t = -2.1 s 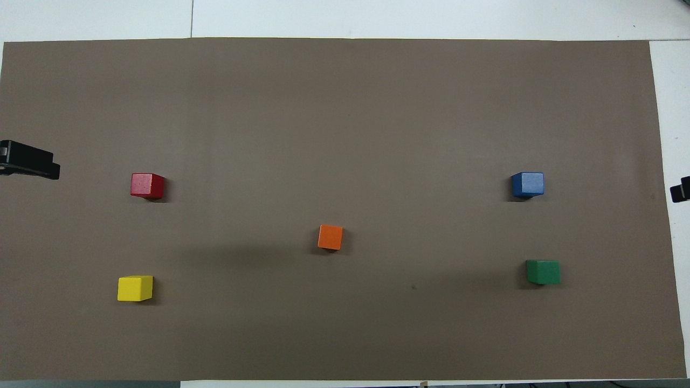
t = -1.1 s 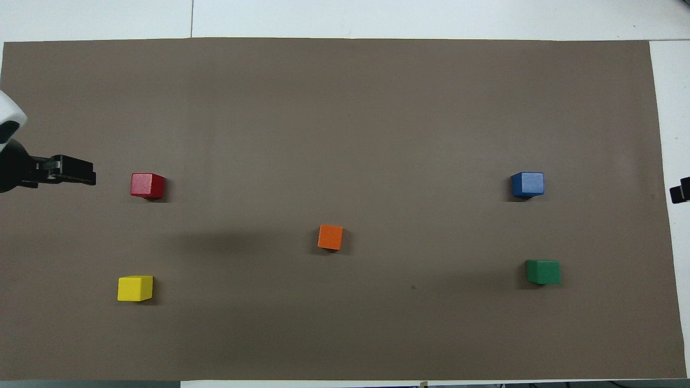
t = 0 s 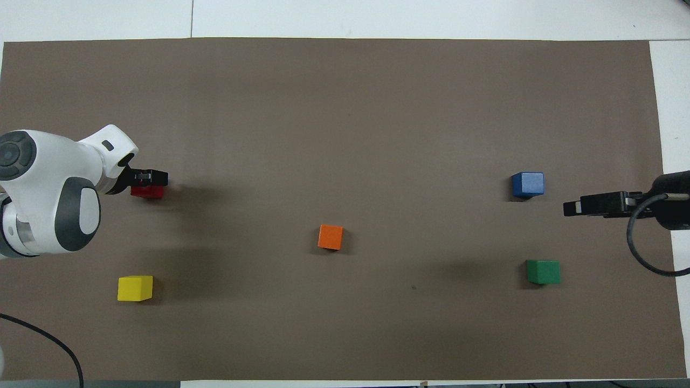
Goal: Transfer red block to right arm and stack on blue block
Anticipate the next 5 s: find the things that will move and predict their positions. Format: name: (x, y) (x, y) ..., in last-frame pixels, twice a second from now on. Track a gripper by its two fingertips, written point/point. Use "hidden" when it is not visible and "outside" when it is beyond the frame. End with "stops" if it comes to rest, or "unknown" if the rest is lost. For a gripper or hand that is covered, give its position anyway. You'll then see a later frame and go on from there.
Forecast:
red block: (148, 185) (143, 183) (144, 189) (196, 217) (290, 240) (330, 237) (330, 255) (334, 270) (336, 274) (336, 274) (337, 269)
robot's left gripper: (162, 179)/(123, 180) (148, 178)/(125, 181) (143, 167)/(122, 186) (229, 214)/(213, 246) (310, 201)/(307, 238) (330, 222)/(332, 257) (333, 238)/(334, 273) (337, 251)/(338, 286) (339, 254)/(339, 290) (339, 254)/(339, 290) (305, 235)/(306, 295)
robot's right gripper: (578, 209)/(547, 208) (509, 208)/(500, 210) (442, 217)/(451, 222) (399, 238)/(430, 246) (343, 258)/(378, 269) (326, 280)/(373, 290) (327, 270)/(373, 280) (325, 267)/(372, 278) (325, 270)/(354, 277) (325, 270)/(354, 277) (326, 264)/(356, 272)

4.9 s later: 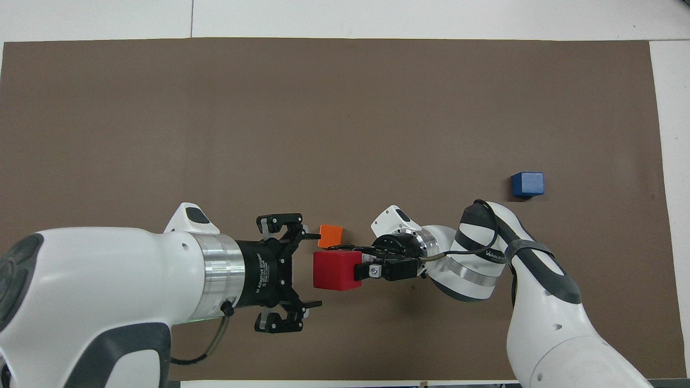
red block: (337, 269) (336, 265) (333, 210) (325, 168) (340, 156) (376, 168) (430, 187) (524, 190) (554, 184) (543, 183) (539, 182)
robot's left gripper: (316, 238)/(318, 299) (212, 199)/(208, 258) (119, 192)/(87, 236) (64, 186)/(7, 215) (89, 168)/(32, 189) (98, 173)/(39, 188) (92, 169)/(31, 179) (105, 173)/(42, 181) (111, 175)/(50, 183) stops
robot's right gripper: (326, 264)/(356, 272) (326, 261)/(355, 269) (323, 208)/(348, 211) (323, 175)/(334, 169) (349, 162)/(341, 154) (408, 169)/(385, 167) (479, 194)/(451, 196) (562, 186)/(532, 189) (569, 178)/(541, 184) (556, 180)/(529, 185) (554, 175)/(528, 181)

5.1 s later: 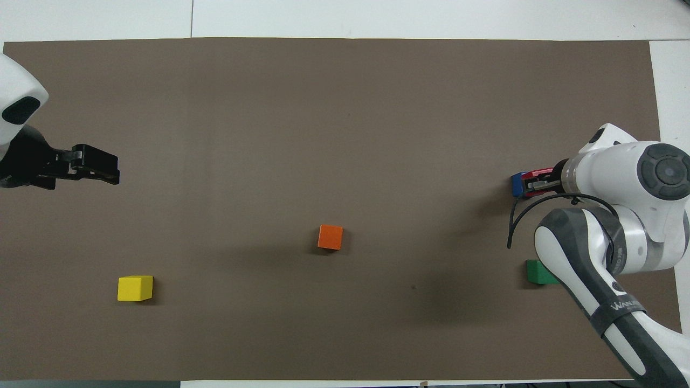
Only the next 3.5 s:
robot's right gripper: (553, 176)/(528, 181) (554, 176)/(525, 181) (584, 169)/(539, 176) (653, 160)/(597, 167) outside/(649, 183) outside/(652, 171) outside/(639, 169) outside/(642, 169)

